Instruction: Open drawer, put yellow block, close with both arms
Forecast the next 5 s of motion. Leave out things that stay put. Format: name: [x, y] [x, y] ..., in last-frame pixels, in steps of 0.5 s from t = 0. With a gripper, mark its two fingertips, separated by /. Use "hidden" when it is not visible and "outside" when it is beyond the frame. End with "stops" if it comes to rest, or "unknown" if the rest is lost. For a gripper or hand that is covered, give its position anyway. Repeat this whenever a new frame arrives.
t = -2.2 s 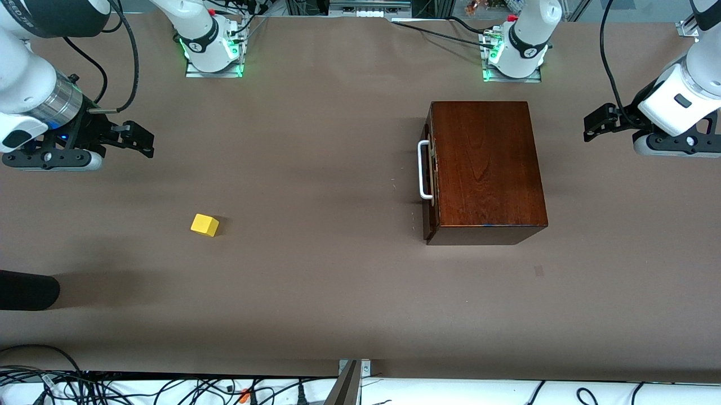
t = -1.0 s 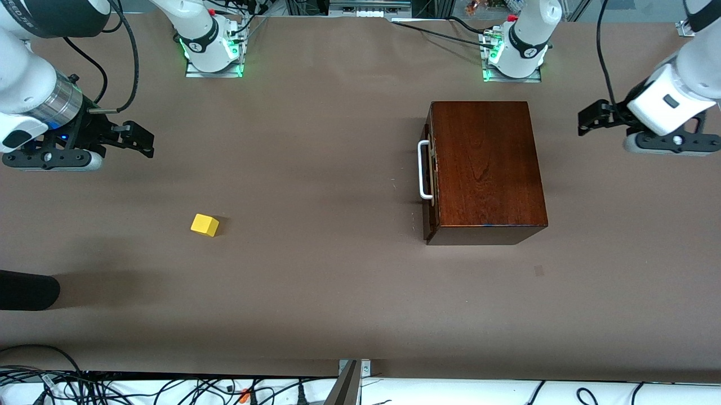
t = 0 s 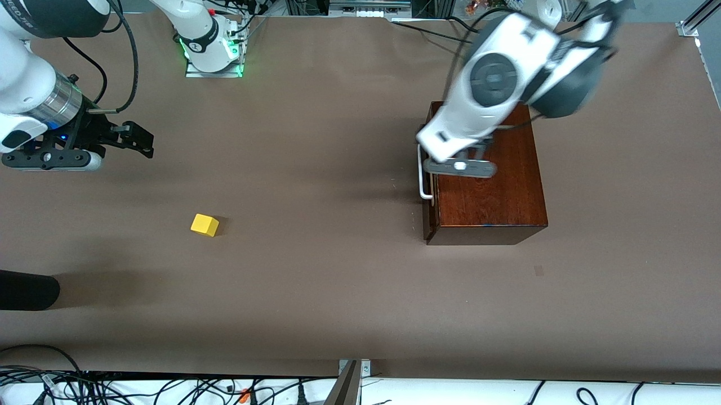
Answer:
wooden drawer with white handle: [473, 170] [473, 170] [473, 170] [473, 170] [473, 170] [473, 170] [467, 170] [457, 170] [452, 170] stops
robot's left gripper: [430, 145]/[468, 148] [391, 157]/[424, 159] [392, 165]/[424, 166] [394, 166]/[425, 164] [393, 167]/[423, 165] [391, 170]/[422, 168] [383, 172]/[414, 169] [370, 172]/[401, 168] [368, 172]/[398, 167] [364, 171]/[395, 167] [362, 170]/[393, 166]

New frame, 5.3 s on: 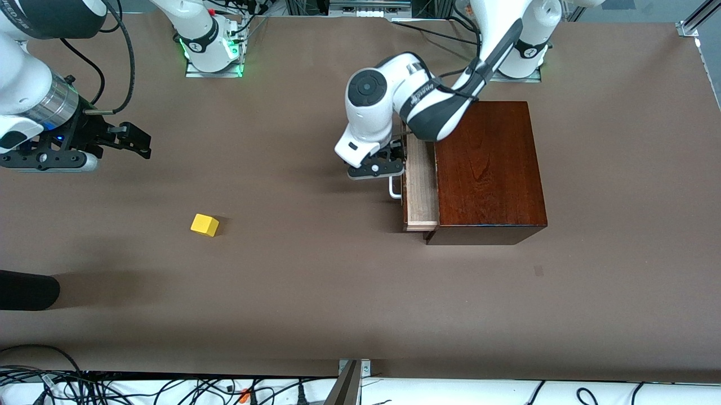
robot's left gripper: [358, 164]/[390, 161] [375, 156]/[411, 154] [480, 155]/[524, 158] [569, 145]/[616, 150] [599, 144]/[644, 146] [595, 141]/[640, 145] stops
robot's right gripper: [103, 155]/[147, 155] [103, 155]/[147, 155] [104, 160]/[148, 160] [115, 172]/[157, 172] [134, 185]/[173, 185] [169, 215]/[202, 215] [173, 221]/[202, 224] [179, 219]/[207, 223] [182, 220]/[210, 224] [184, 220]/[211, 225] [189, 221]/[210, 225]

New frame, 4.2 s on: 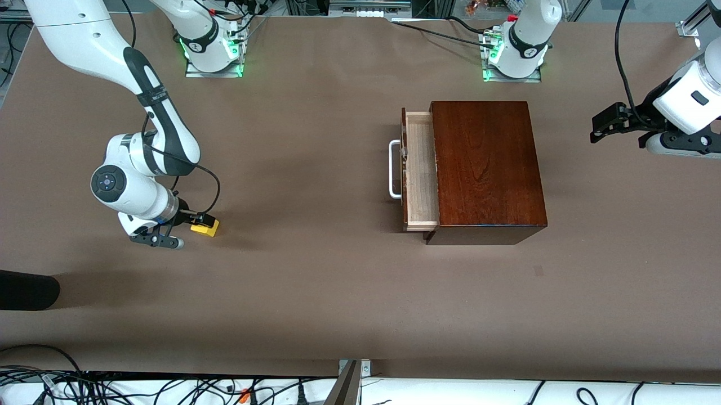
yellow block: [205, 225] [204, 225] [202, 225] [250, 206] [312, 182] [376, 155] [414, 140] [418, 144] [418, 148] [417, 153] [417, 157]
robot's right gripper: [182, 220]/[210, 224] [185, 220]/[212, 225] [192, 222]/[208, 225] [197, 225]/[215, 225] [273, 195]/[292, 187] [369, 156]/[383, 142] [416, 144]/[423, 128] [416, 150]/[420, 134] [416, 153]/[419, 139] [418, 158]/[419, 143] [416, 162]/[416, 147]

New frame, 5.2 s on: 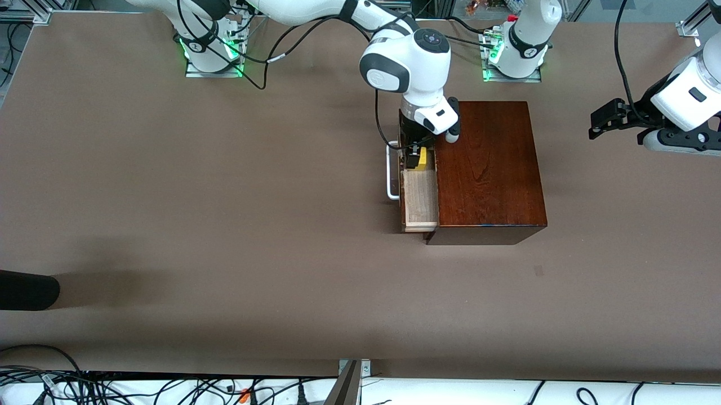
robot's left gripper: [592, 135]/[637, 139] [592, 135]/[637, 139] [591, 135]/[637, 139] [580, 130]/[625, 136] [493, 112]/[532, 131] [413, 115]/[439, 144] [379, 127]/[384, 162] [382, 144]/[377, 176] [387, 151]/[382, 181] [391, 151]/[385, 181] [396, 151]/[390, 182]
robot's right gripper: [411, 166]/[412, 150] [410, 164]/[413, 138] [410, 139]/[420, 110] [298, 185]/[329, 154] [162, 180]/[209, 155] [105, 159]/[155, 143] [102, 160]/[149, 152] [91, 159]/[137, 152] [98, 159]/[142, 151] [92, 159]/[137, 152] [92, 159]/[137, 152]

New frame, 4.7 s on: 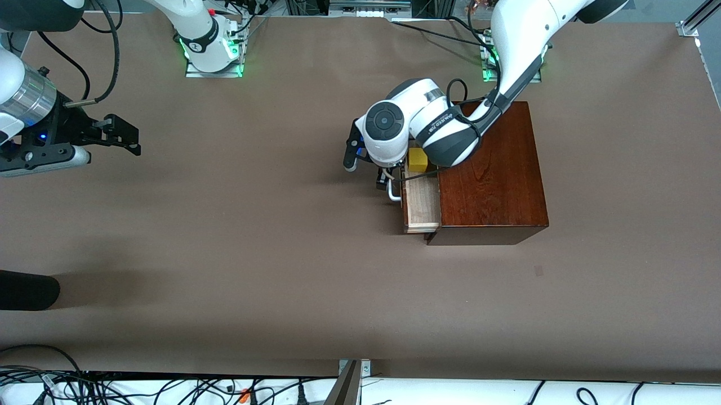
yellow block: [418, 160] [429, 160] [437, 161] hidden hidden hidden hidden hidden hidden hidden hidden
wooden drawer with white handle: [445, 171] [456, 170] [466, 170] stops
robot's left gripper: [393, 152]/[386, 182] [403, 151]/[396, 181] [416, 154]/[411, 186] [421, 156]/[416, 187] [412, 147]/[414, 180] [436, 126]/[460, 156] [488, 131]/[528, 151] [570, 141]/[620, 149] [598, 140]/[646, 143] [593, 139]/[640, 142] [593, 140]/[640, 142]

